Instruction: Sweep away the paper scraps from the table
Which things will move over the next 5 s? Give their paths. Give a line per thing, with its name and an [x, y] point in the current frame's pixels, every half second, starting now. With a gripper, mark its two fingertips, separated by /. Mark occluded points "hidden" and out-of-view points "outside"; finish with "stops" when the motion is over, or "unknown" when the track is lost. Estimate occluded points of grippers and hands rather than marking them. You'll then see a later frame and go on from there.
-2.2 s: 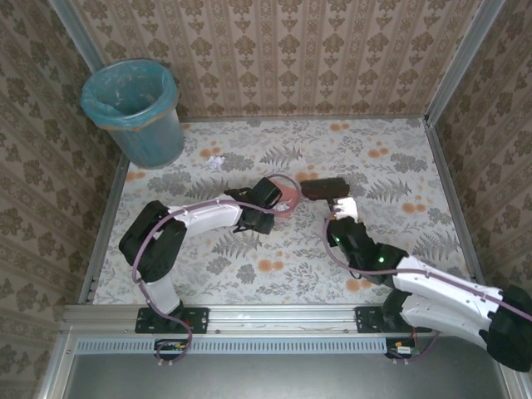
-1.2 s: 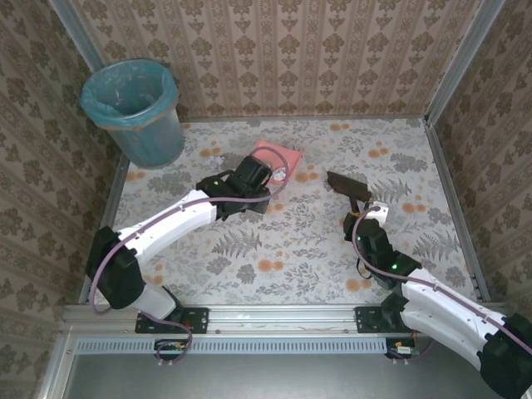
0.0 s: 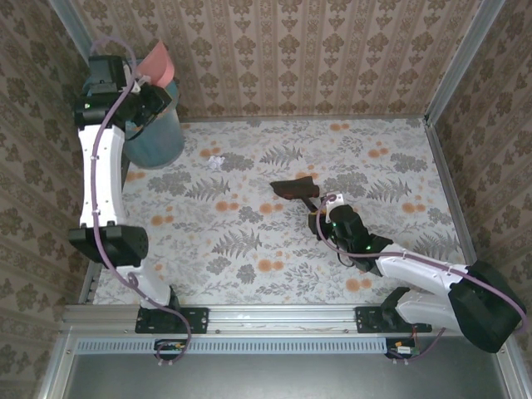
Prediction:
pink dustpan: [155, 72] [151, 63] [147, 55] [140, 67] [164, 73] [188, 79] [213, 85] [231, 170] [215, 182] [211, 185] [211, 190]
dark brown hand brush: [301, 195] [301, 195] [301, 195] [301, 195] [301, 195] [301, 195] [301, 195] [306, 195] [302, 183] [239, 153] [243, 164]
robot's left gripper: [163, 106]/[168, 101] [160, 93]/[162, 87] [157, 82]/[157, 76] [151, 90]/[150, 84] [149, 84]/[148, 78] [174, 65]/[174, 59] [217, 117]/[220, 113] [227, 199]/[232, 197] [212, 214]/[218, 213] [206, 216]/[212, 214] [200, 215]/[206, 213]
robot's right gripper: [311, 215]/[319, 213] [311, 215]/[319, 213] [311, 216]/[319, 214] [311, 216]/[319, 214] [311, 216]/[319, 214] [311, 215]/[319, 213] [311, 215]/[319, 213] [315, 213]/[323, 211] [314, 203]/[322, 202] [253, 165]/[261, 162] [223, 163]/[230, 159]

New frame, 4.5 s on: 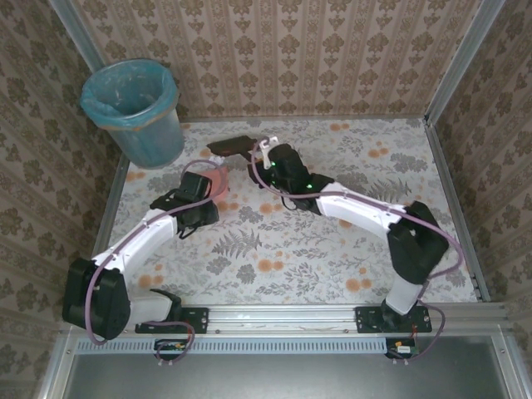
pink dustpan: [211, 185] [211, 190] [212, 196] [227, 201] [252, 206] [277, 212] stops
dark brown hand brush: [239, 153] [243, 164] [247, 175] [268, 180] [300, 181] [332, 183] [331, 185] [323, 187] [314, 190] [309, 205] [319, 202]
white paper scrap: [216, 162] hidden hidden hidden hidden [294, 194] [294, 194] [294, 194] [294, 194] hidden hidden
robot's left gripper: [206, 216]/[212, 214] [200, 215]/[206, 213] [201, 220]/[207, 219] [218, 224]/[224, 223] [233, 220]/[239, 220] [255, 231]/[261, 233] [254, 251]/[259, 254] [255, 239]/[261, 242] [260, 234]/[266, 237] stops
robot's right gripper: [252, 165]/[260, 162] [223, 164]/[230, 160] [242, 183]/[248, 179] [289, 200]/[296, 197] [332, 198]/[340, 199] [346, 196]/[355, 198] [336, 183]/[345, 184] [322, 183]/[331, 183] [319, 197]/[328, 197] [315, 216]/[323, 215] [327, 207]/[336, 206]

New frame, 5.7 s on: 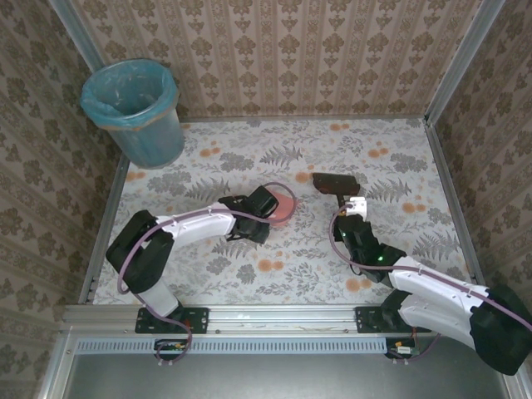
pink dustpan: [276, 209] [273, 199] [252, 180] [220, 151] [187, 118] [154, 84] [148, 74] [147, 70] [147, 66] [193, 75] [239, 84]
dark brown hand brush: [338, 193] [336, 190] [321, 192] [299, 195] [292, 198] [286, 201] [285, 201] [286, 201] [287, 200] [293, 199] [299, 197]
robot's left gripper: [255, 231]/[261, 233] [254, 225]/[260, 227] [241, 215]/[247, 216] [213, 186]/[219, 185] [180, 151]/[186, 149] [157, 121]/[162, 117] [158, 100]/[161, 94] [159, 83]/[159, 77] [161, 88]/[160, 81] [157, 76]/[155, 70] [213, 69]/[214, 63]
robot's right gripper: [339, 213]/[348, 213] [339, 212]/[347, 212] [329, 215]/[337, 214] [302, 217]/[309, 214] [297, 220]/[304, 217] [299, 220]/[306, 216] [300, 220]/[307, 216] [301, 220]/[308, 216] [301, 220]/[308, 216] [302, 220]/[309, 216] [306, 217]/[313, 213]

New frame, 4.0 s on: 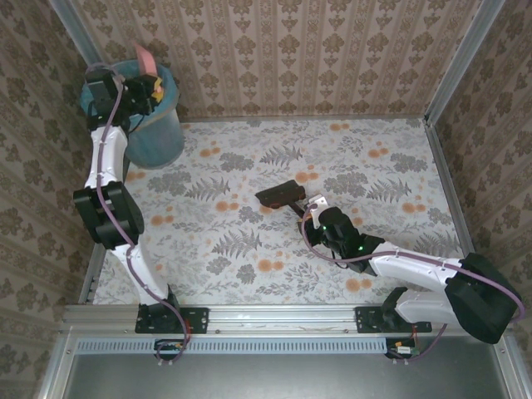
pink dustpan: [147, 66] [193, 75] [239, 84] [274, 106] [266, 161] [258, 177] [254, 177] stops
dark brown hand brush: [287, 200] [293, 199] [299, 197] [304, 195] stops
robot's left gripper: [161, 87]/[160, 81] [157, 76]/[156, 69] [214, 69]/[215, 63] [269, 142]/[274, 140] [254, 191]/[259, 190] [248, 198]/[253, 197] [245, 200]/[253, 200] [236, 196]/[261, 196] [216, 186]/[245, 183] [182, 194]/[212, 184] [159, 196]/[189, 185]
robot's right gripper: [301, 220]/[308, 217] [302, 220]/[309, 216] [306, 217]/[313, 213] [313, 214]/[321, 212] [314, 215]/[322, 213] [312, 215]/[320, 212] [312, 214]/[320, 212] [312, 214]/[320, 212] [311, 215]/[321, 212] [316, 213]/[331, 210] [355, 204]/[382, 214]

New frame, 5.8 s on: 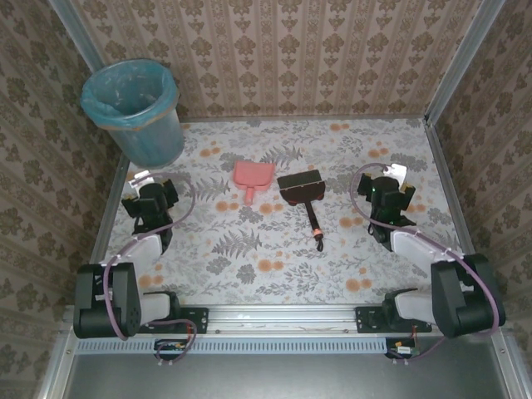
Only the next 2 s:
robot's left gripper: [132, 196]/[160, 184] [138, 197]/[166, 187] [152, 189]/[181, 185] [157, 190]/[186, 188] [157, 190]/[185, 188]
robot's right gripper: [372, 176]/[402, 185] [367, 181]/[396, 186] [353, 185]/[382, 184] stops

